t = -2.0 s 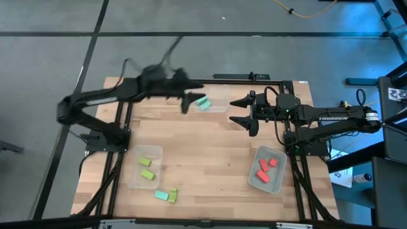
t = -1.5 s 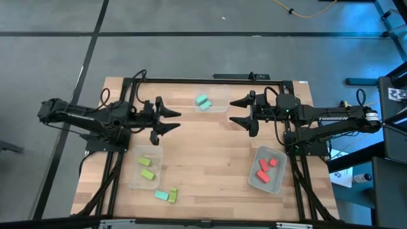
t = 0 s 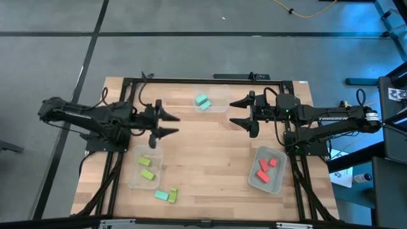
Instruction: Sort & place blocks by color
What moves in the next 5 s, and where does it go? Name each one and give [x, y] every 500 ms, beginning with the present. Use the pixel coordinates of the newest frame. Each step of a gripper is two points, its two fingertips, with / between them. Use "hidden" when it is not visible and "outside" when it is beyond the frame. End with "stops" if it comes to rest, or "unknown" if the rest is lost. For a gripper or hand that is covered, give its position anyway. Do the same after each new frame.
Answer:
teal rectangular block: [162, 195] hidden hidden hidden hidden hidden hidden [177, 159] [184, 121] stops
robot's left gripper: [180, 121]/[179, 130] [169, 169]/[165, 178] [165, 194]/[162, 203] [165, 192]/[162, 200] [165, 191]/[162, 200] [165, 191]/[162, 199] [165, 195]/[163, 200] [177, 157]/[178, 163] [187, 119]/[187, 124] [187, 117]/[186, 122] [187, 115]/[186, 120]

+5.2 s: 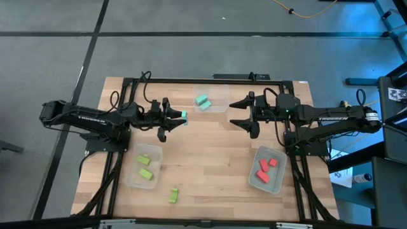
teal rectangular block: [184, 118] [191, 111] [202, 100] hidden hidden hidden [220, 104] stops
robot's left gripper: [187, 115]/[186, 120] [187, 116]/[186, 120] [202, 99]/[203, 103] [210, 94]/[212, 98] [211, 99]/[212, 103] [209, 100]/[211, 105] [211, 93]/[213, 99] [202, 94]/[203, 101] [180, 110]/[180, 118] stops

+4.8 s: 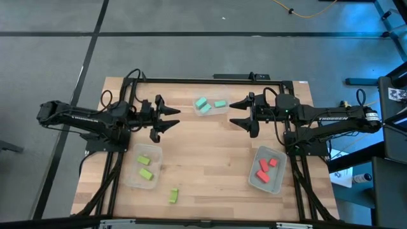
robot's left gripper: [180, 112]/[180, 120] [180, 112]/[180, 120] [184, 129]/[183, 138] [185, 157]/[187, 165] [185, 165]/[187, 173] [184, 166]/[186, 175] [185, 167]/[184, 177] [186, 169]/[185, 179] [184, 174]/[183, 183] [179, 187]/[181, 194] [172, 191]/[178, 195]

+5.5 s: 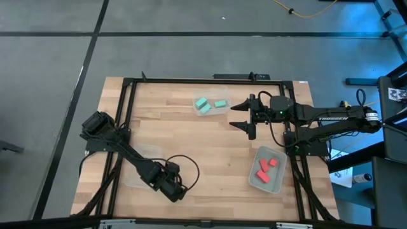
lime green arch block: hidden hidden hidden hidden hidden hidden [186, 170] [194, 145] [193, 142] stops
robot's left gripper: [170, 185]/[177, 189] [175, 184]/[177, 192] [176, 185]/[175, 193] [176, 186]/[174, 194] [175, 189]/[175, 191] [175, 190]/[175, 191] [185, 164]/[185, 166] [192, 140]/[192, 141] [192, 137]/[192, 138] stops

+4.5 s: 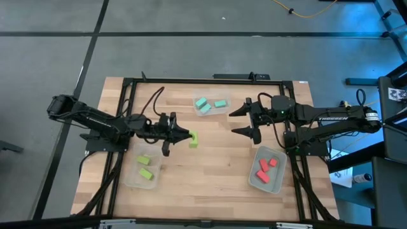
lime green arch block: [193, 139] [193, 139] [192, 139] [192, 138] [192, 137] [192, 135] [187, 136] [173, 144] [149, 152] [152, 162] [153, 165]
robot's left gripper: [192, 134]/[192, 135] [192, 134]/[192, 135] [192, 134]/[191, 135] [192, 134]/[191, 135] [192, 132]/[192, 133] [193, 128]/[192, 129] [192, 127]/[192, 128] [178, 140]/[178, 141] [150, 149]/[150, 150] [151, 156]/[151, 157] [153, 158]/[152, 159]

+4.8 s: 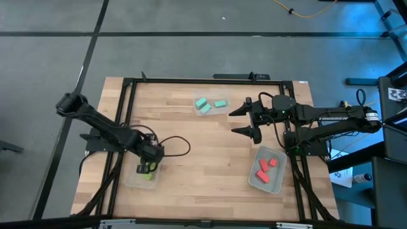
robot's left gripper: [153, 158]/[153, 159] [153, 157]/[152, 159] [152, 154]/[151, 161] [160, 148]/[158, 156] [179, 109]/[179, 119] [184, 113]/[183, 123] [184, 113]/[184, 123] [184, 118]/[183, 122] [165, 119]/[165, 119] [157, 122]/[157, 122] [159, 133]/[159, 133]

